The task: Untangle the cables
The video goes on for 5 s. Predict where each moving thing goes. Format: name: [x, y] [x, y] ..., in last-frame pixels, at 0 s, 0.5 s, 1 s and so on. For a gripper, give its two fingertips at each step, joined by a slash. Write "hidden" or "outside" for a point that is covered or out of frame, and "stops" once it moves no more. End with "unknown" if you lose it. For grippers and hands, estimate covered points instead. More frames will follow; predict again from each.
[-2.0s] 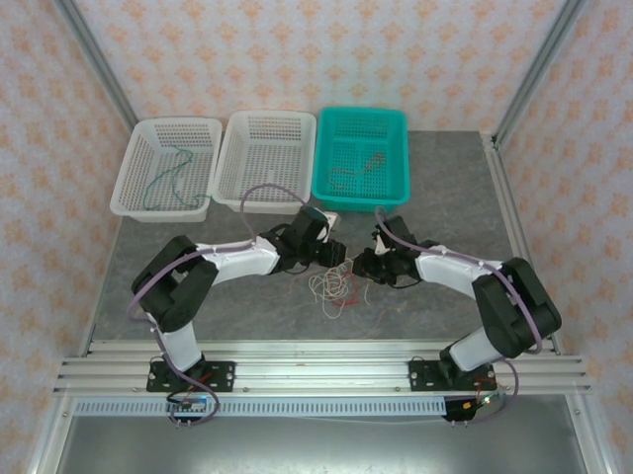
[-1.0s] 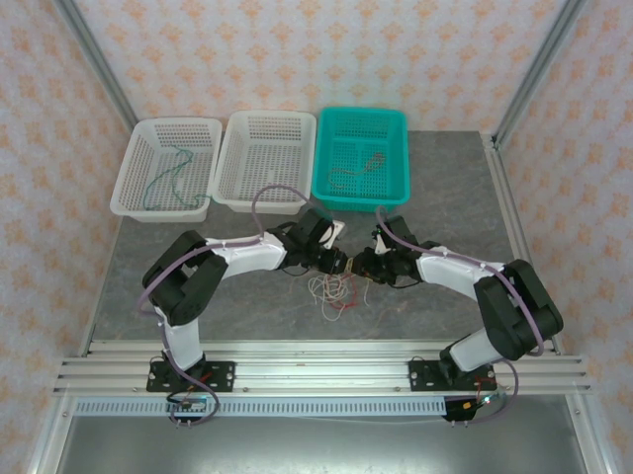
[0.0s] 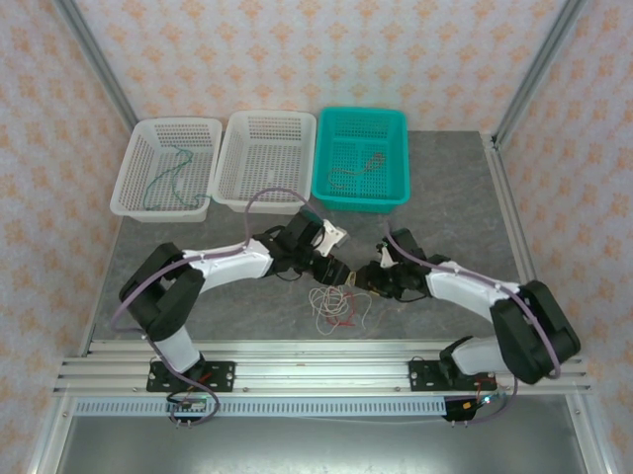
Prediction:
red cable: [341, 309] [343, 306] [340, 287] [348, 250] [362, 239] [337, 236] [348, 223] [358, 209] [360, 202] [331, 222] [325, 228]
white cable: [330, 303] [332, 299] [324, 292] [313, 271] [342, 256] [315, 248] [326, 237] [337, 225] [339, 222] [311, 252] [301, 265]
white cable: [334, 306] [335, 303] [327, 294] [315, 272] [345, 258] [316, 249] [327, 238] [338, 228] [341, 225] [312, 256] [303, 268]
white cable: [335, 308] [336, 305] [328, 296] [316, 274] [345, 260] [316, 251] [327, 241] [338, 230] [340, 228] [312, 258] [304, 271]
robot's left gripper: [339, 270]/[349, 277] [328, 258]/[340, 267] [326, 266]/[343, 277] [291, 259]/[302, 261] [277, 240]/[296, 243] [317, 234]/[331, 259] [322, 240]/[328, 248] [315, 252]/[317, 254] [298, 211]/[321, 234] [298, 221]/[320, 247] [302, 233]/[307, 237]
robot's right gripper: [356, 284]/[366, 288] [350, 301]/[361, 303] [345, 292]/[346, 292] [366, 251]/[367, 251] [375, 242]/[375, 242] [353, 239]/[353, 239] [352, 230]/[352, 230] [387, 194]/[387, 194] [372, 209]/[373, 209] [339, 232]/[339, 232] [336, 234]/[336, 234]

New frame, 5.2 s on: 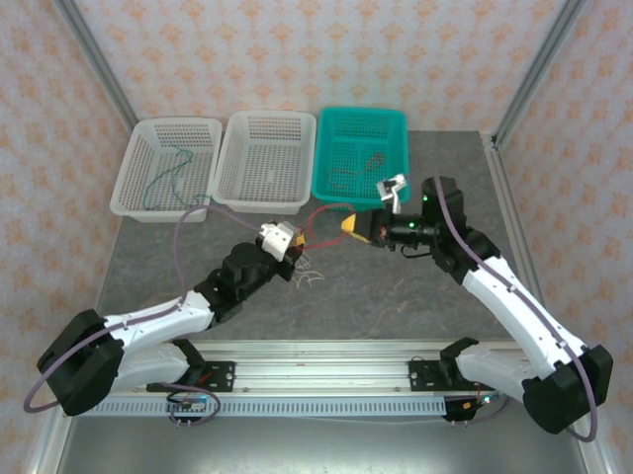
red cable: [328, 226] [343, 202] [358, 179] [353, 177] [342, 182] [331, 187] [329, 192] [329, 198] [332, 199] [334, 201] [338, 201]
white cable: [302, 266] [292, 267] [283, 268] stops
white cable: [305, 269] [296, 269] [288, 269] stops
white cable: [306, 272] [298, 272] [289, 272] stops
robot's left gripper: [300, 236]/[302, 237] [275, 259]/[276, 259] [256, 276]/[261, 277] [258, 227]/[288, 240] [318, 204]/[336, 228] [322, 219]/[323, 220] [329, 229]/[330, 230] [333, 231]/[333, 232] [339, 230]/[339, 230] [338, 242]/[339, 243] [344, 232]/[344, 232]
robot's right gripper: [344, 227]/[345, 227] [381, 205]/[381, 205] [397, 181]/[397, 181] [382, 182]/[382, 183] [340, 199]/[340, 199] [354, 191]/[355, 193] [336, 183]/[340, 201] [338, 169]/[335, 191] [342, 155]/[339, 162] [369, 134]/[368, 138] [352, 173]/[351, 200]

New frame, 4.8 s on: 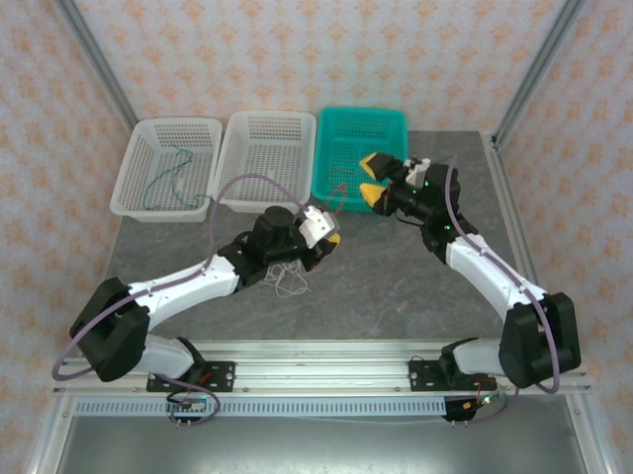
red cable: [335, 202] [341, 199] [355, 188] [388, 159] [377, 157] [351, 146] [357, 172] stops
white cable: [281, 269] [281, 269] [281, 269] [281, 269] [281, 269] [281, 269] [281, 269] [281, 269] [281, 269] [280, 266] [279, 251]
white cable: [286, 269] [286, 269] [286, 269] [286, 269] [286, 269] [286, 269] [286, 269] [286, 269] [286, 269] [286, 267] [285, 253]
white cable: [288, 272] [288, 272] [288, 272] [288, 272] [288, 272] [288, 272] [288, 272] [288, 272] [288, 272] [288, 270] [287, 255]
robot's left gripper: [339, 238]/[339, 239] [345, 233]/[345, 234] [343, 224]/[343, 224] [363, 159]/[363, 159] [354, 149]/[377, 167] [330, 134]/[360, 155] [256, 167]/[295, 168] [241, 238]/[259, 232] [242, 276]/[260, 267] [258, 279]/[258, 279] [267, 255]/[268, 255]
robot's right gripper: [363, 162]/[362, 185] [338, 165]/[333, 189] [353, 160]/[353, 160] [399, 141]/[400, 142] [392, 134]/[393, 134] [366, 122]/[368, 124] [345, 112]/[371, 129] [327, 179]/[357, 186] [307, 250]/[333, 256] [305, 252]/[331, 259] [283, 268]/[309, 268]

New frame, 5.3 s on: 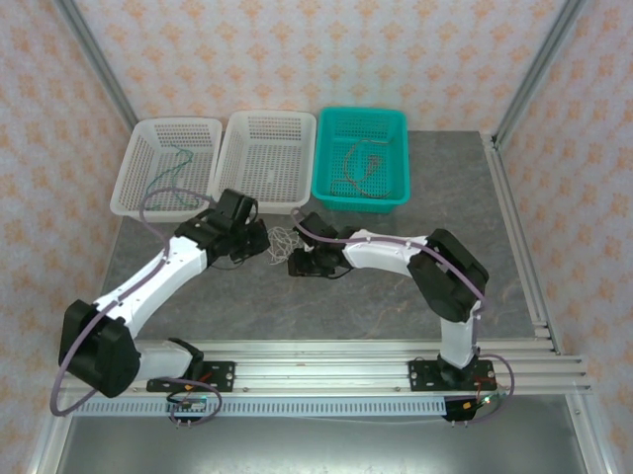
white cable: [278, 243] [256, 239] [256, 239] [254, 231] [244, 197] [232, 157] [221, 117] [234, 131] [253, 158] [261, 169] [261, 169]
white cable: [284, 245] [264, 251] [264, 250] [266, 247] [296, 250] [333, 253] [370, 256] [366, 258] [352, 259] [335, 263] [331, 265]
white cable: [286, 247] [266, 253] [266, 252] [268, 249] [297, 251] [334, 255] [371, 258] [366, 260] [352, 262] [337, 266] [334, 269]
robot's left gripper: [264, 243]/[265, 243] [241, 218]/[241, 218] [241, 220]/[241, 220] [242, 215]/[242, 215] [190, 189]/[191, 189] [162, 171]/[162, 171] [195, 112]/[195, 112] [238, 113]/[239, 113] [221, 131]/[248, 121] [261, 188]/[289, 210] [267, 212]/[287, 217]
robot's right gripper: [293, 270]/[306, 270] [340, 263]/[340, 263] [272, 271]/[296, 253] [275, 241]/[276, 240] [336, 260]/[336, 260] [396, 251]/[397, 251] [390, 252]/[391, 252] [376, 241]/[377, 241] [359, 252]/[360, 251] [327, 250]/[328, 250] [352, 262]/[353, 262]

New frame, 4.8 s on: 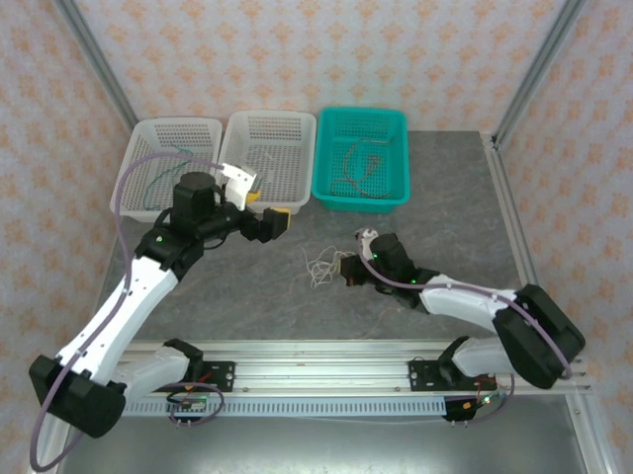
white cable: [323, 266] [342, 264] [342, 265] [342, 264] [342, 264] [342, 254] [341, 228] [382, 228] [400, 235] [354, 251] [335, 266]
white cable: [327, 269] [344, 271] [345, 273] [349, 271] [352, 270] [370, 267] [408, 262] [414, 261] [397, 264] [359, 276] [344, 289]
robot's left gripper: [260, 194]/[288, 211] [289, 241]/[303, 241] [321, 247]/[336, 244] [324, 255]/[337, 255] [331, 255]/[331, 255] [306, 213]/[306, 213] [253, 180]/[253, 180] [193, 172]/[193, 172] [231, 189]/[234, 188] [285, 227]/[304, 224] [311, 248]/[330, 249]
robot's right gripper: [340, 263]/[341, 263] [354, 267]/[354, 267] [356, 270]/[357, 270] [357, 270]/[358, 270] [359, 267]/[360, 267] [397, 264]/[398, 264] [424, 271]/[425, 272] [432, 272]/[432, 273] [409, 266]/[409, 266] [362, 279]/[362, 279] [354, 287]/[354, 287]

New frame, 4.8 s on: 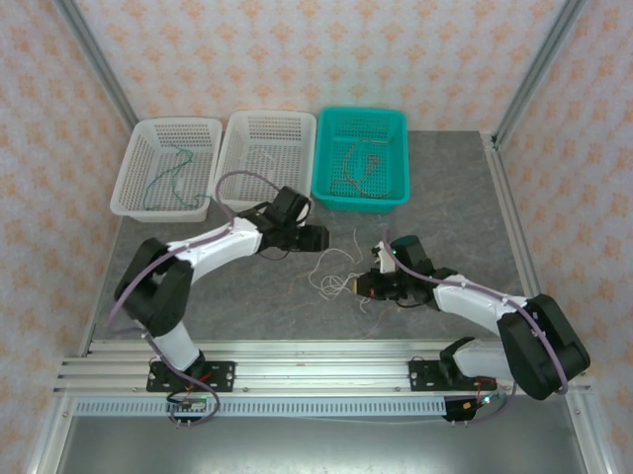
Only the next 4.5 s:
white cable: [335, 266] [335, 267] [335, 267] [336, 256] [333, 233] [333, 233] [328, 231] [301, 202] [274, 173] [252, 150]
white cable: [344, 289] [344, 289] [344, 289] [341, 283] [334, 273] [337, 278] [349, 283] [366, 280] [384, 278] [398, 276]
robot's left gripper: [303, 242]/[324, 242] [320, 250]/[338, 252] [322, 249]/[340, 254] [331, 252]/[331, 253] [334, 220]/[335, 220] [338, 215]/[339, 215] [317, 208]/[318, 208] [242, 195]/[243, 195] [227, 105]/[228, 105] [240, 137]/[261, 134]
robot's right gripper: [354, 289]/[355, 289] [354, 288]/[354, 288] [352, 286]/[353, 286] [363, 279]/[368, 281] [355, 254]/[374, 260] [327, 246]/[337, 250] [357, 257]/[358, 257] [427, 251]/[427, 251] [419, 248]/[419, 248] [401, 242]/[401, 242]

